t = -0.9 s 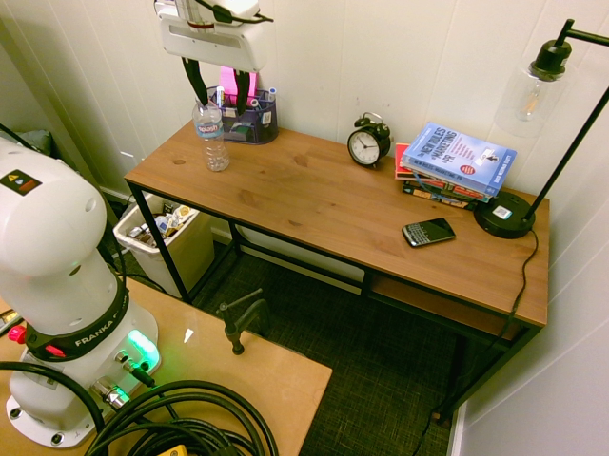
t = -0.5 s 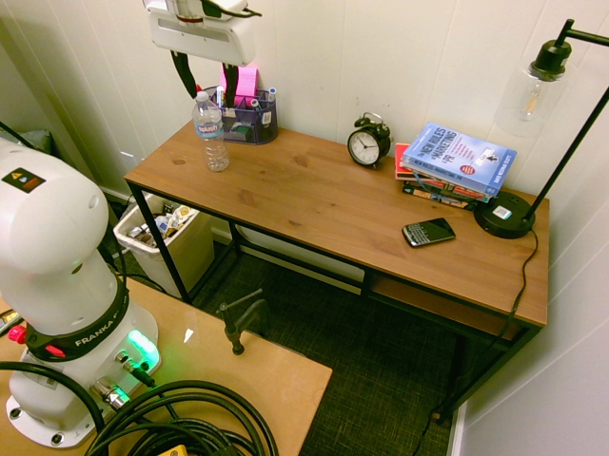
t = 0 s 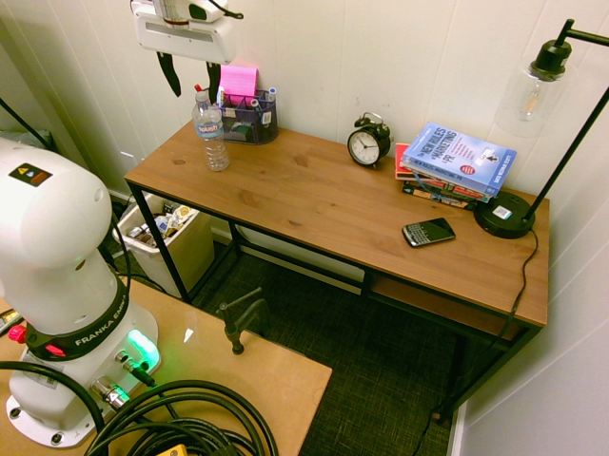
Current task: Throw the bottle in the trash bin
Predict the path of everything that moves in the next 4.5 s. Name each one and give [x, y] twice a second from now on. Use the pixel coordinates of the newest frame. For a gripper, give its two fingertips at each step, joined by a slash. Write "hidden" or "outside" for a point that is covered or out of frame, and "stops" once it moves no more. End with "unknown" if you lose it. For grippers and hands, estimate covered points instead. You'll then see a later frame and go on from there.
clear plastic water bottle: [211, 134] [204, 131] [203, 131] [200, 130] [203, 131] [197, 111] [156, 72] [122, 82] [105, 115] [107, 119]
robot gripper: [178, 96]/[212, 104] [174, 109]/[207, 115] [179, 117]/[210, 122] [183, 122]/[208, 125] [188, 122]/[209, 126] [183, 101]/[204, 106] [138, 61]/[162, 67] [106, 73]/[129, 77] [93, 104]/[115, 109] [96, 108]/[117, 113]

